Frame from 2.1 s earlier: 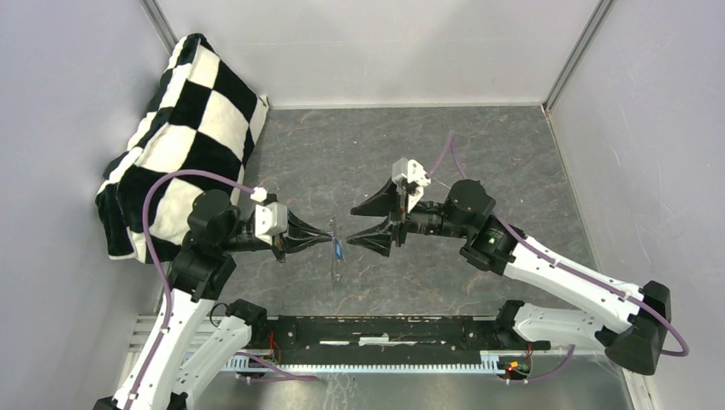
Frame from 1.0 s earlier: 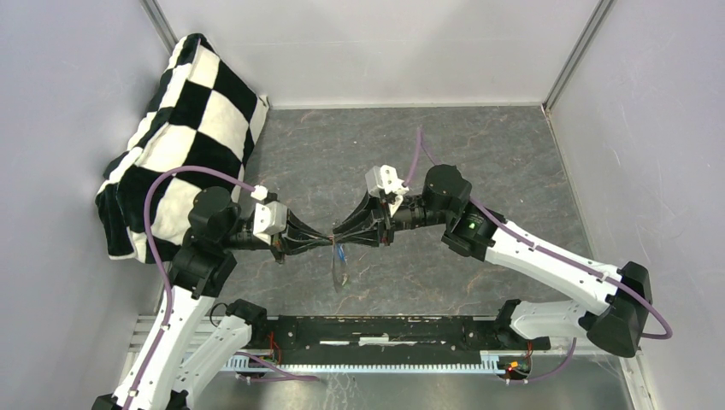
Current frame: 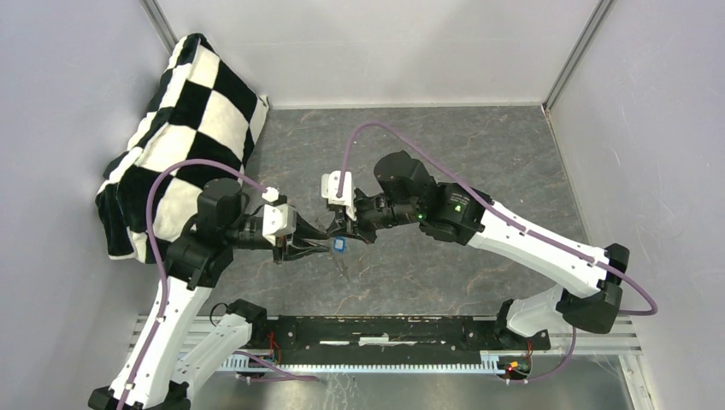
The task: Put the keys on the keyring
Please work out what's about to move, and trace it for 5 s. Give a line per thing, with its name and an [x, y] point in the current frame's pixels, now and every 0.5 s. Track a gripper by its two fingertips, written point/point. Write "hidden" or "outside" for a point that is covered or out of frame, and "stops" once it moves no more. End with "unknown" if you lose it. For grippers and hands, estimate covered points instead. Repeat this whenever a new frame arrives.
key with green tag: [346, 277] [346, 283] [330, 288] [327, 287] [332, 287] [338, 287] [339, 280] [340, 273] [340, 266] [341, 261] [341, 279]
robot's left gripper: [330, 238]/[330, 247] [327, 242]/[326, 248] [326, 235]/[326, 240] [327, 241]/[327, 241] [328, 238]/[328, 238] [331, 231]/[331, 231] [332, 228]/[332, 228] [332, 223]/[332, 223] [333, 221]/[333, 221] stops
robot's right gripper: [327, 233]/[327, 233] [333, 241]/[333, 241] [324, 240]/[324, 240] [325, 240]/[325, 240] [333, 248]/[333, 223] [349, 227]/[354, 208] [344, 233]/[343, 216] [341, 220]/[341, 220] [342, 221]/[342, 221] [346, 226]/[345, 213] [353, 218]/[352, 196]

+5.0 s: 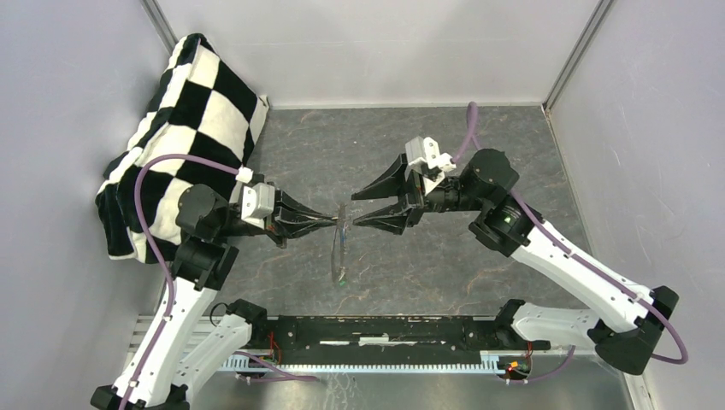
key with green tag: [341, 280] [341, 274] [342, 270] [348, 255] [342, 263] [338, 267] [335, 271] [334, 272] [336, 270] [336, 265] [338, 264]
robot's left gripper: [336, 219]/[336, 219] [337, 219]/[337, 219] [337, 220]/[337, 220] [334, 223]/[335, 237] [332, 231]/[332, 244] [331, 235]/[331, 247] [330, 225]/[330, 238] [330, 232]/[330, 232] [334, 225]/[334, 225] [335, 208]/[335, 208] [334, 207]/[334, 207]
robot's right gripper: [354, 218]/[352, 196] [343, 222]/[341, 206] [338, 216]/[338, 216] [335, 209]/[335, 209] [329, 220]/[329, 220] [331, 223]/[331, 223] [328, 229]/[328, 229] [328, 230]/[328, 230] [347, 216]/[352, 198] [348, 207]/[352, 187] [343, 204]/[343, 198]

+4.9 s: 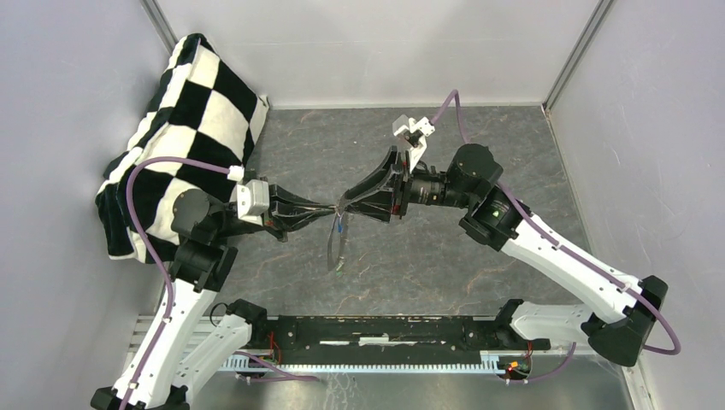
key with blue tag: [341, 224] [344, 221] [342, 223] [340, 224] [341, 224] [341, 223] [346, 226] [345, 234] [341, 240] [343, 229] [344, 218]
key with green tag: [339, 266] [336, 258] [337, 259] [340, 260] [343, 260] [343, 261] [347, 266] [343, 281] [348, 272] [343, 261] [338, 249]
robot's left gripper: [334, 207]/[334, 207] [334, 206]/[334, 206] [335, 205]/[335, 205] [335, 206]/[335, 206] [336, 205]/[336, 205] [336, 206]/[336, 206] [337, 208]/[337, 216] [334, 221]/[334, 225] [335, 226]/[335, 226] [336, 208]/[336, 208] [336, 203]/[336, 203]
robot's right gripper: [344, 204]/[345, 193] [342, 204]/[342, 204] [343, 215]/[343, 212] [345, 202]/[346, 189] [338, 207]/[338, 199] [335, 208]/[335, 203] [338, 207]/[338, 207] [334, 223]/[334, 223] [330, 225]/[332, 211] [355, 226]/[358, 206] [350, 226]/[351, 204]

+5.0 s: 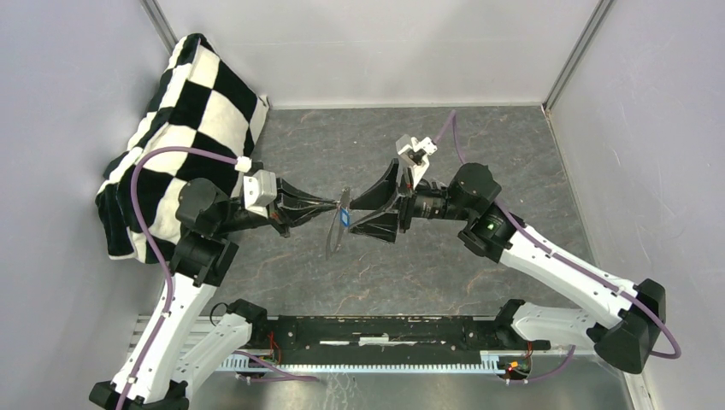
large metal keyring plate: [338, 222] [339, 223] [340, 225] [339, 229] [340, 230] [349, 236] [338, 213] [334, 214] [336, 211] [331, 201] [335, 204]
key with blue tag: [344, 217] [344, 215] [343, 216] [341, 226] [342, 231] [347, 228] [340, 207] [339, 203] [338, 200] [333, 193] [335, 192]
key with green tag: [338, 248] [344, 253] [346, 264] [339, 260] [338, 254] [372, 269] [338, 241] [332, 247] hidden hidden [335, 229]
robot's left gripper: [336, 203]/[336, 203] [336, 200]/[336, 200] [336, 199]/[336, 199] [338, 209]/[338, 209] [338, 216]/[338, 216] [337, 214]/[337, 214] [335, 196]/[335, 196] [334, 190]/[334, 190] [331, 185]/[331, 185] [325, 180]/[325, 180] [324, 181]/[324, 181]
robot's right gripper: [349, 226]/[350, 204] [344, 209]/[345, 203] [345, 206]/[345, 206] [338, 215]/[338, 215] [341, 220]/[341, 220] [345, 216]/[347, 201] [354, 230]/[363, 196] [338, 242]/[353, 209] [327, 244]/[347, 214] [323, 236]/[348, 210] [336, 205]/[336, 205]

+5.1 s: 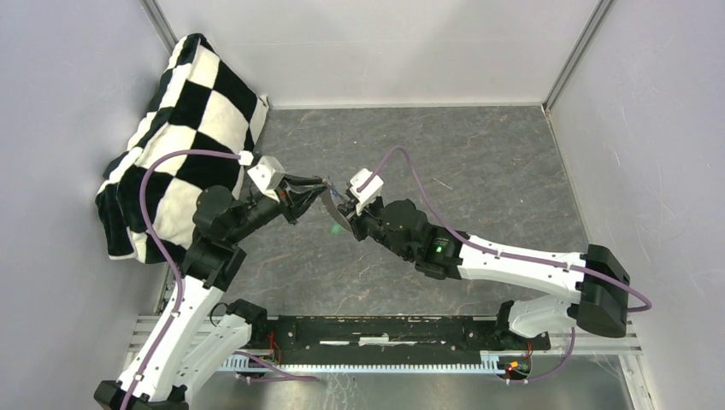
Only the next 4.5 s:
large metal keyring plate: [336, 206] [365, 229] [412, 191] hidden hidden [383, 212] stops
key with blue tag: [336, 193] hidden hidden hidden [368, 184] stops
key with green tag: [335, 229] hidden hidden hidden hidden [418, 215] stops
robot's left gripper: [322, 180]/[326, 183] [311, 167]/[334, 187] [291, 165]/[320, 179] [262, 186]/[291, 191] [262, 185]/[291, 192] [274, 184]/[300, 192] [277, 201]/[302, 208] [270, 191]/[297, 196] [266, 200]/[292, 203] [264, 192]/[292, 196]
robot's right gripper: [339, 205]/[339, 205] [361, 223]/[361, 223] [405, 181]/[405, 181] [392, 195]/[392, 195] [360, 223]/[376, 199] [415, 176]/[442, 164] [484, 206]/[515, 209] [494, 213]/[526, 216] [490, 202]/[523, 203] [488, 202]/[521, 202]

